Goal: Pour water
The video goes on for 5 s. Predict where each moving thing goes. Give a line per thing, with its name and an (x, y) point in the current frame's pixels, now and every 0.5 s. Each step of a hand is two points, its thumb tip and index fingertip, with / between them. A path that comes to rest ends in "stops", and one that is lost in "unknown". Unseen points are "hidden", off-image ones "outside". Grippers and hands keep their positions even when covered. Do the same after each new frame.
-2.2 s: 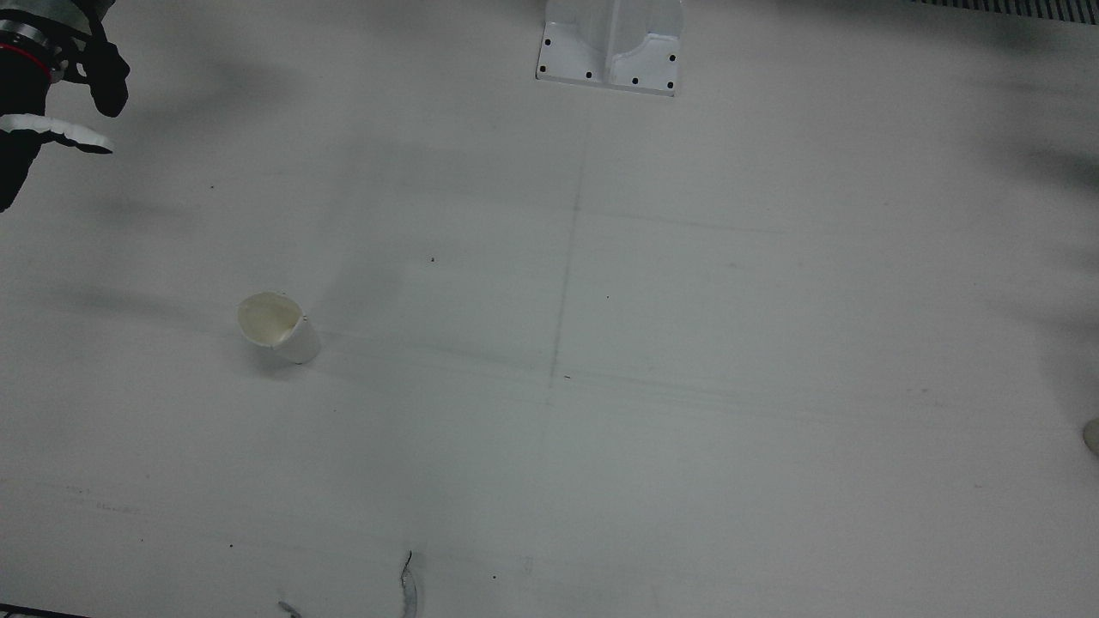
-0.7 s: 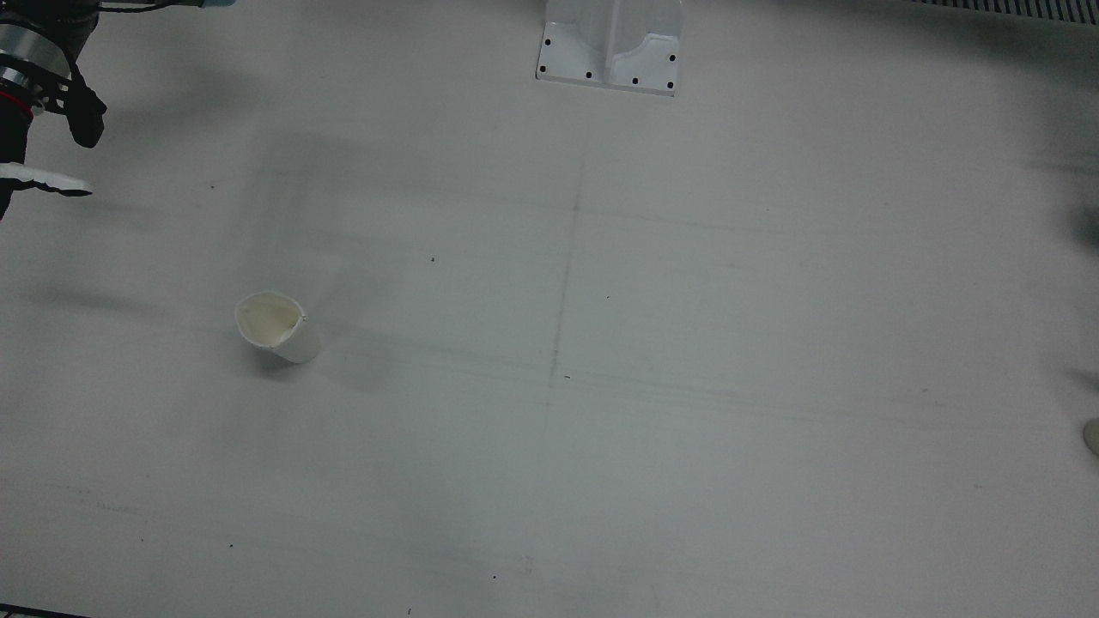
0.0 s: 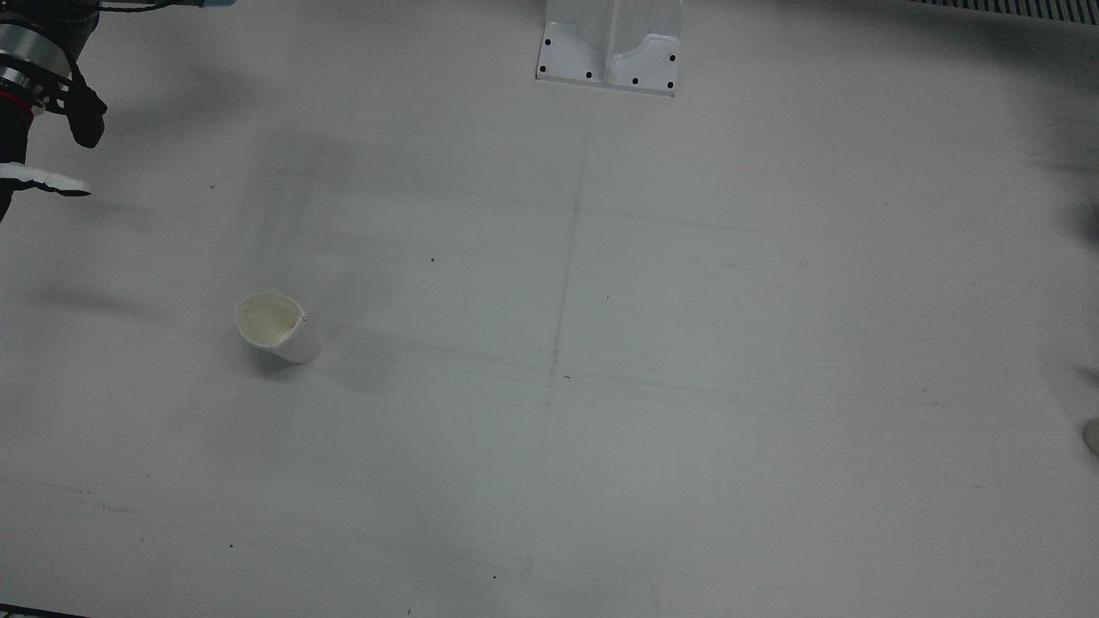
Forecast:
beige paper cup: (1096, 438) (1096, 438) (1096, 438) (1096, 438) (1096, 438) (1096, 436) (1097, 434) (1096, 426) (1093, 414) (1090, 402) (1089, 395)
left robot hand: (89, 191)/(0, 294) (91, 192)/(0, 295) (93, 193)/(0, 297) (95, 194)/(0, 299) (99, 194)/(0, 300) (104, 199)/(0, 304) (111, 207)/(0, 309) (154, 221)/(43, 323) (221, 240)/(113, 343) (288, 259)/(183, 363) (320, 268)/(218, 374)
right robot hand: outside outside outside (1086, 370)/(1097, 467) (1083, 384)/(1097, 478) (1083, 395)/(1097, 479) (1085, 405)/(1095, 478) (1079, 402)/(1089, 462) (1068, 392)/(1081, 437) (1058, 382)/(1073, 412) (1053, 377)/(1070, 398)

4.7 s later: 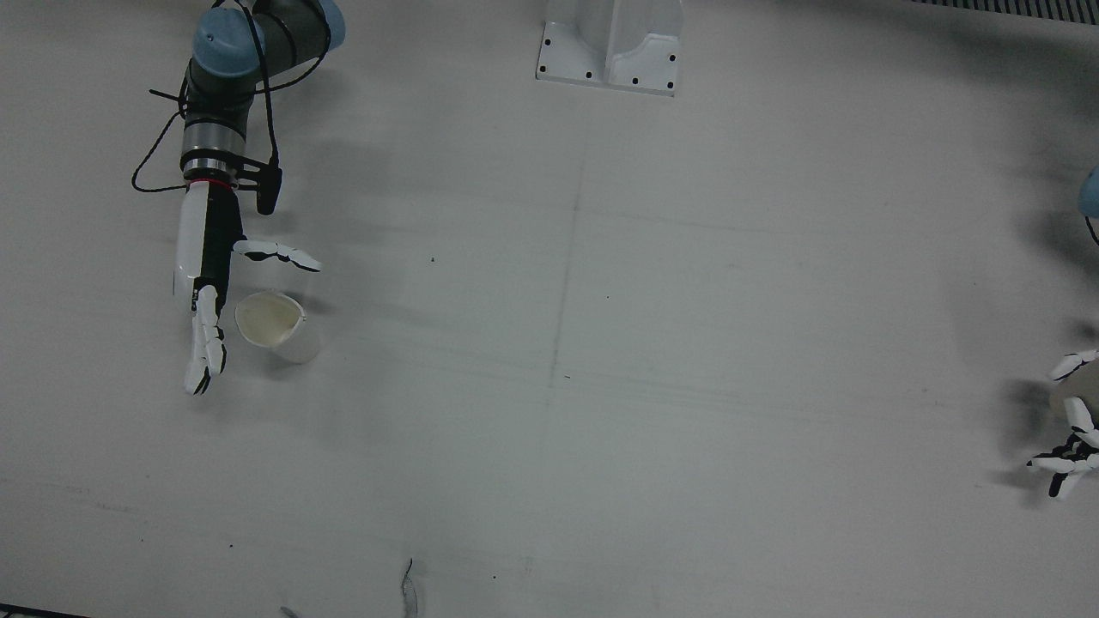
white paper cup: (278, 328) (278, 328) (278, 328) (278, 328) (280, 327) (281, 326) (282, 324) (282, 321) (282, 318) (274, 308) (265, 298)
beige paper cup: (1089, 397) (1089, 394) (1089, 393) (1089, 393) (1089, 393) (1089, 393) (1089, 393) (1089, 393) (1089, 393) (1038, 384) (984, 374)
left robot hand: (319, 268)/(216, 373) (321, 268)/(219, 375) (314, 269)/(221, 377) (306, 272)/(223, 379) (312, 277)/(230, 385) (317, 281)/(237, 390) (318, 289)/(247, 393) (315, 300)/(258, 393) (313, 310)/(269, 393) (307, 308)/(266, 392) (302, 305)/(263, 391)
right robot hand: (1053, 378)/(1070, 400) (1053, 376)/(1070, 397) (1053, 376)/(1070, 397) (1053, 376)/(1070, 398) (1053, 376)/(1070, 398) (1053, 376)/(1070, 398) (1053, 376)/(1070, 398) (1053, 376)/(1070, 398) (1053, 376)/(1070, 398) (996, 367)/(1009, 390) (937, 357)/(944, 381)

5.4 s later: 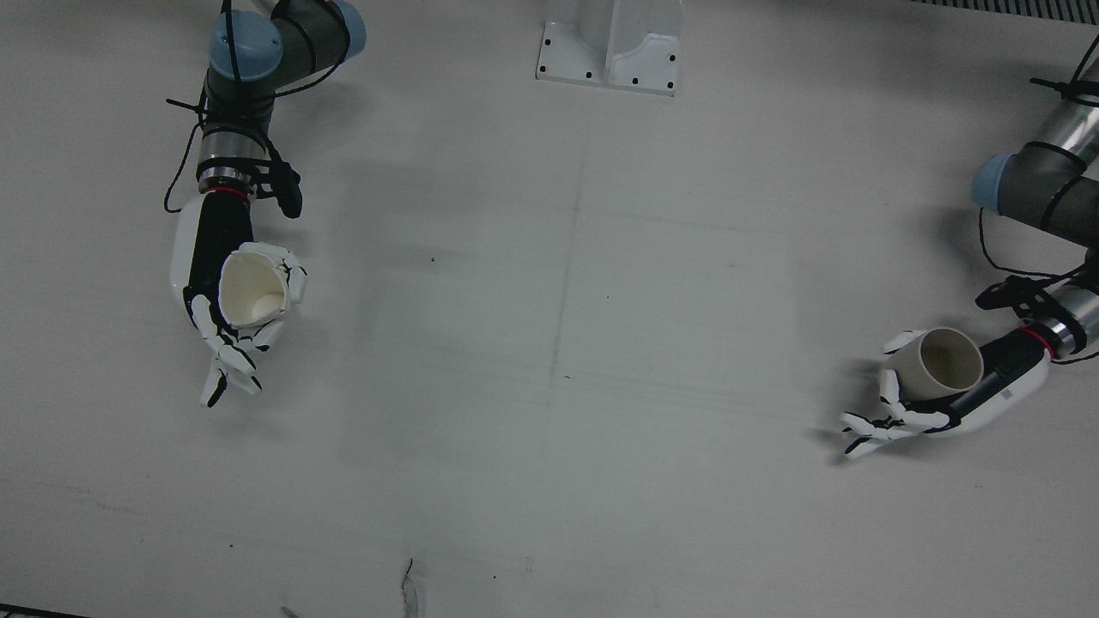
white paper cup: (258, 288) (273, 267) (289, 246) (319, 218) (424, 153) (437, 137) (417, 139) (397, 140) (306, 152) (179, 168) (180, 176)
beige paper cup: (936, 366) (804, 314) (672, 262) (561, 217) (555, 211) (580, 232) (618, 264) (655, 295) hidden hidden hidden
left robot hand: (297, 302)/(259, 390) (314, 282)/(276, 374) (331, 262)/(293, 358) (359, 234)/(332, 329) (447, 162)/(486, 228) (453, 147)/(507, 207) (430, 153)/(481, 216) (406, 159)/(454, 225) (328, 175)/(326, 255) (222, 196)/(144, 295) (225, 204)/(147, 302)
right robot hand: (884, 348)/(886, 373) (778, 296)/(758, 319) (672, 243)/(630, 266) (581, 198)/(521, 221) (577, 192)/(515, 217) (603, 214)/(540, 238) (640, 246)/(576, 268) (678, 278)/(613, 297) outside outside outside

